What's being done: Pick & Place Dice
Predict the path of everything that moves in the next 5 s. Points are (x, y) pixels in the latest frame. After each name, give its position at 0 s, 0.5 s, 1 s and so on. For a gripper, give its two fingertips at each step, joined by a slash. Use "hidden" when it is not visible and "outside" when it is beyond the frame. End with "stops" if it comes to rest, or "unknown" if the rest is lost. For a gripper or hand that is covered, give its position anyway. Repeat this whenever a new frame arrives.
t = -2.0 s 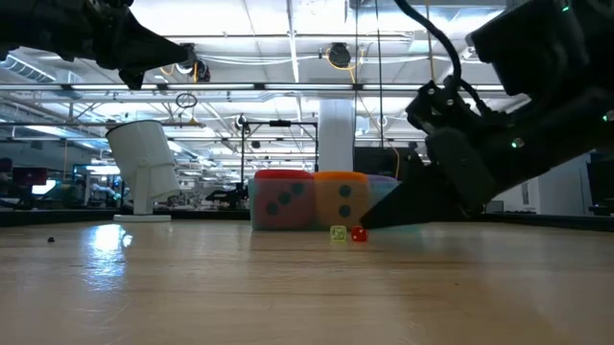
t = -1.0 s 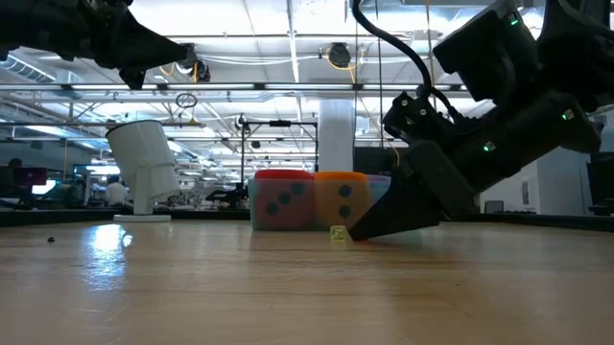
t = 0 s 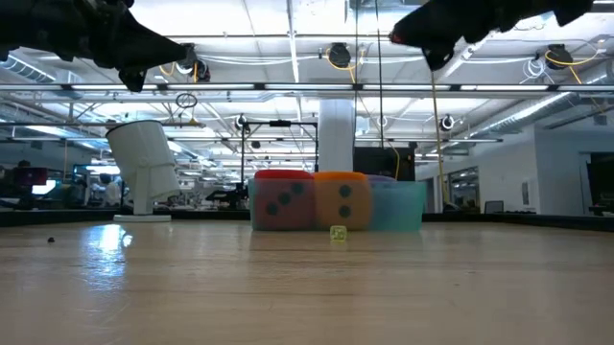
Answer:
small red die: (396, 37) (428, 80) (445, 111) (408, 112) (387, 173) (386, 170) (390, 173) (384, 168) (380, 165) (372, 156) (366, 143)
robot's left gripper: (188, 51)/(188, 50) (185, 48)/(185, 48) (185, 47)/(185, 47) (186, 45)/(185, 44) (185, 46)/(185, 45) (184, 52)/(184, 51) (186, 55)/(186, 53) (187, 55)/(186, 54) (187, 55)/(186, 54) (186, 55)/(186, 54) (234, 65)/(234, 65)
robot's right gripper: (393, 28)/(390, 32) (437, 50)/(436, 54) (452, 104)/(450, 108) (404, 105)/(404, 107) (385, 170)/(385, 171) (384, 167)/(385, 163) (387, 173)/(386, 168) (381, 167)/(381, 167) (375, 163)/(375, 160) (373, 161)/(374, 159) (361, 139)/(358, 136)

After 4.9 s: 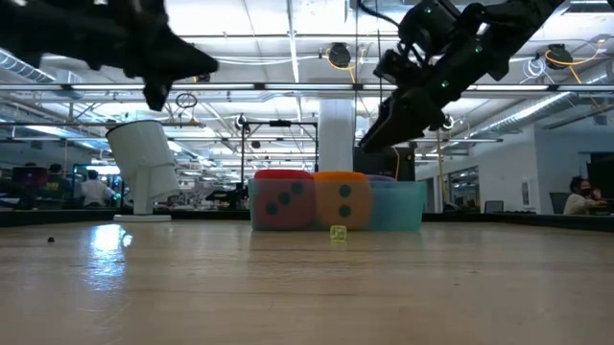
small red die: (366, 147) (366, 127) (371, 126) (377, 126) hidden hidden hidden hidden hidden hidden hidden
robot's left gripper: (216, 62)/(216, 62) (322, 67)/(322, 66) (385, 95)/(385, 94) (385, 111)/(385, 110) (379, 120)/(379, 120) (357, 72)/(357, 72) (247, 73)/(247, 72) (215, 100)/(215, 98) (215, 85)/(215, 83) stops
robot's right gripper: (365, 149)/(362, 145) (366, 126)/(362, 124) (367, 130)/(365, 127) (376, 125)/(373, 122) (371, 115)/(367, 114) (381, 108)/(378, 112) (396, 86)/(379, 103) (360, 120)/(349, 133) (348, 200)/(352, 201) (341, 218)/(348, 217) (331, 227)/(340, 223)

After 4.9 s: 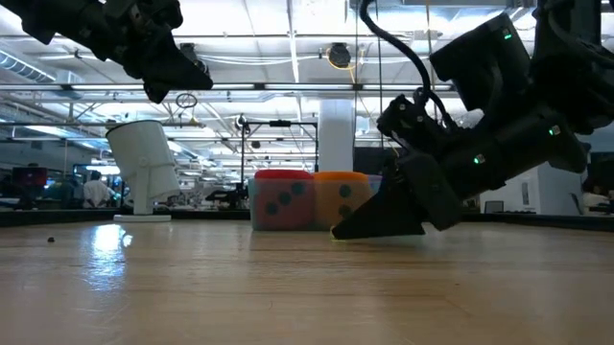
small yellow-green die: (338, 233) (338, 233) (338, 233) (337, 233) (337, 233) (337, 234) (338, 233) (337, 179) (352, 166) (371, 167) (381, 165)
robot's right gripper: (334, 230)/(343, 225) (335, 234)/(343, 230) (335, 235)/(339, 233) (326, 218)/(327, 218) (324, 217)/(326, 217) (332, 234)/(337, 234) (333, 235)/(336, 235) (328, 197)/(329, 198) (365, 104)/(366, 105) (382, 161)/(385, 162) (381, 164)/(387, 163)

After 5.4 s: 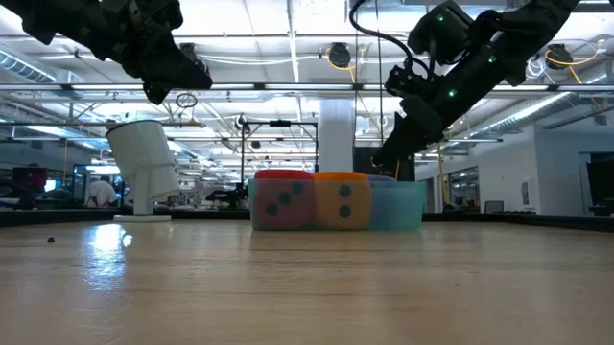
small yellow-green die: (377, 162) (378, 162) (375, 153) (372, 144) (368, 134) (368, 133) (369, 133) hidden hidden hidden (394, 224)
robot's left gripper: (214, 84)/(214, 82) (214, 83)/(214, 81) (225, 76)/(225, 74) (296, 81)/(296, 81) (355, 92)/(355, 91) (366, 98)/(366, 98) (362, 101)/(362, 101) (387, 124)/(387, 124) (388, 135)/(388, 135) (367, 69)/(367, 69) outside
robot's right gripper: (375, 159)/(380, 160) (375, 159)/(379, 160) (378, 155)/(378, 145) (375, 152)/(375, 141) (366, 137)/(365, 125) (368, 138)/(368, 126) (367, 136)/(369, 127) (370, 141)/(373, 131) (377, 134)/(379, 125) (389, 126)/(390, 122) (406, 44)/(400, 57)

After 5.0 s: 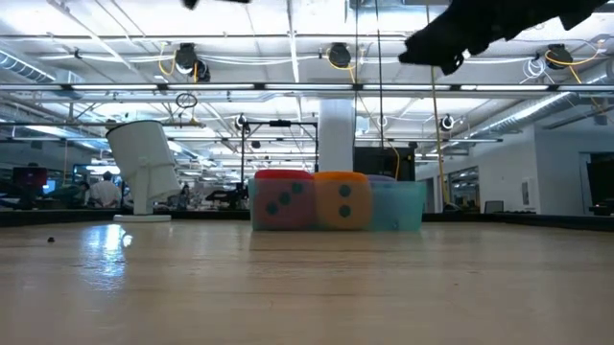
robot's left gripper: outside (186, 10)/(186, 10) (156, 25)/(156, 25) (143, 53)/(143, 53) (142, 94)/(142, 94) stops
robot's right gripper: (406, 44)/(400, 57) outside (470, 39)/(470, 39) (476, 73)/(476, 73) (470, 98)/(470, 98) (470, 89)/(470, 89) stops

